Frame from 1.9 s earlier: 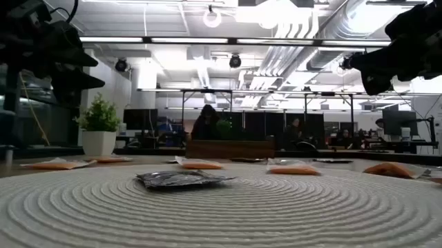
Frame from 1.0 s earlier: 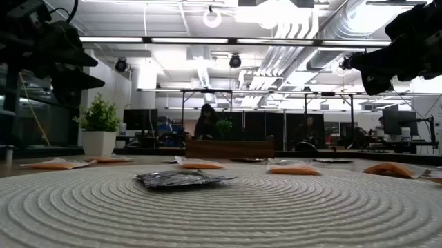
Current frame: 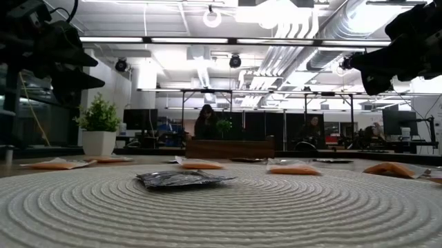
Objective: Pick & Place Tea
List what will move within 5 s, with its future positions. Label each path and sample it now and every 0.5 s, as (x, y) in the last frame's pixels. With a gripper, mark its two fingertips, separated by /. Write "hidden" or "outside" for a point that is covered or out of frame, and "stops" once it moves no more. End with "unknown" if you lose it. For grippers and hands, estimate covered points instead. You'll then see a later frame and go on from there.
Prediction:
robot's left gripper: (102, 86)/(95, 66) (102, 86)/(95, 66) (104, 90)/(100, 73) (102, 93)/(96, 77) (108, 62)/(100, 45) (105, 31)/(99, 17) (114, 48)/(108, 37) (111, 83)/(106, 71) (102, 112)/(104, 105) (111, 134)/(118, 133) (110, 141)/(119, 140)

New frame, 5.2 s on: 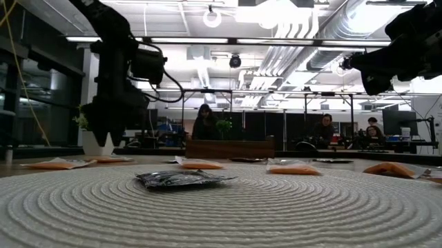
orange tea packet: (108, 160) (108, 160) (108, 160) (107, 159) (105, 158) (103, 157) (111, 150) (147, 125) (187, 103) (194, 110) (201, 118)
robot's left gripper: (103, 147)/(117, 147) (107, 148)/(127, 146) (101, 154)/(122, 155) (103, 161)/(121, 162) (107, 162)/(118, 162) (109, 162)/(113, 162) (121, 154)/(121, 154) (155, 123)/(155, 123) (193, 104)/(193, 104) (212, 111)/(212, 111) (201, 113)/(201, 113)

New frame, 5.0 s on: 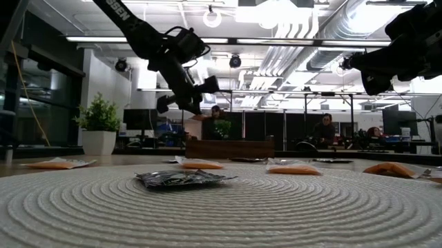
orange tea packet: (200, 117) (204, 127) (204, 131) (203, 134) (203, 135) (204, 136) (205, 137) stops
robot's left gripper: (201, 114)/(201, 114) (205, 124)/(205, 124) (210, 127)/(210, 127) (204, 130)/(204, 130) (202, 132)/(202, 132) (201, 132)/(202, 132) (198, 134)/(204, 132) (198, 123)/(204, 122) (184, 99)/(190, 98) (132, 108)/(135, 105) (80, 135)/(83, 127)

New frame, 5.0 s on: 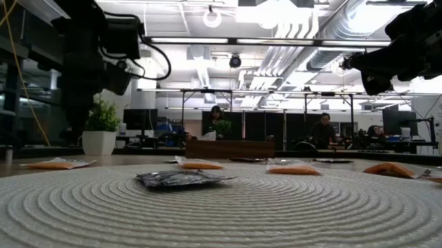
orange tea packet: (58, 164) (58, 164) (58, 164) (57, 164) (57, 163) (66, 163) (77, 161) (146, 125) (186, 112) (204, 110) (208, 122)
robot's left gripper: (78, 136)/(81, 128) (62, 150)/(66, 145) (65, 161)/(71, 160) (68, 163)/(72, 166) (65, 169)/(68, 171) (71, 170)/(72, 171) (92, 156)/(92, 156) (147, 112)/(147, 112) (184, 101)/(184, 101) (198, 101)/(198, 101) (205, 112)/(205, 112)

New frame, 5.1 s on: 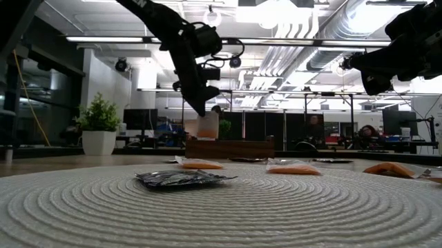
orange tea packet: (208, 125) (204, 130) (204, 135) (204, 136) (204, 136) (204, 136) (203, 138) stops
robot's left gripper: (203, 115)/(203, 115) (197, 119)/(197, 119) (200, 124)/(200, 124) (199, 125)/(199, 125) (200, 125)/(200, 125) (201, 125)/(201, 125) (201, 127)/(201, 127) (196, 124)/(200, 127) (195, 109)/(200, 112) (188, 89)/(193, 88) (176, 35)/(180, 30)

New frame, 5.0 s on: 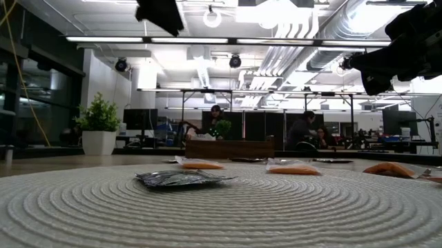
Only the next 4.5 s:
robot's left gripper: (176, 35)/(180, 30) (167, 26)/(171, 20) (157, 26)/(159, 21) (134, 50)/(135, 43) (144, 69)/(145, 62) (155, 102)/(157, 97) (156, 107)/(159, 103) (156, 108)/(159, 103) (157, 112)/(163, 106) (154, 145)/(166, 134)
robot's right gripper: (351, 63)/(350, 64) (347, 61)/(347, 61) (340, 29)/(340, 29) (299, 20)/(299, 21) (235, 98)/(235, 98) (218, 136)/(218, 136) (211, 150)/(212, 150) (224, 169)/(224, 169) (220, 170)/(220, 170) (218, 169)/(218, 169)

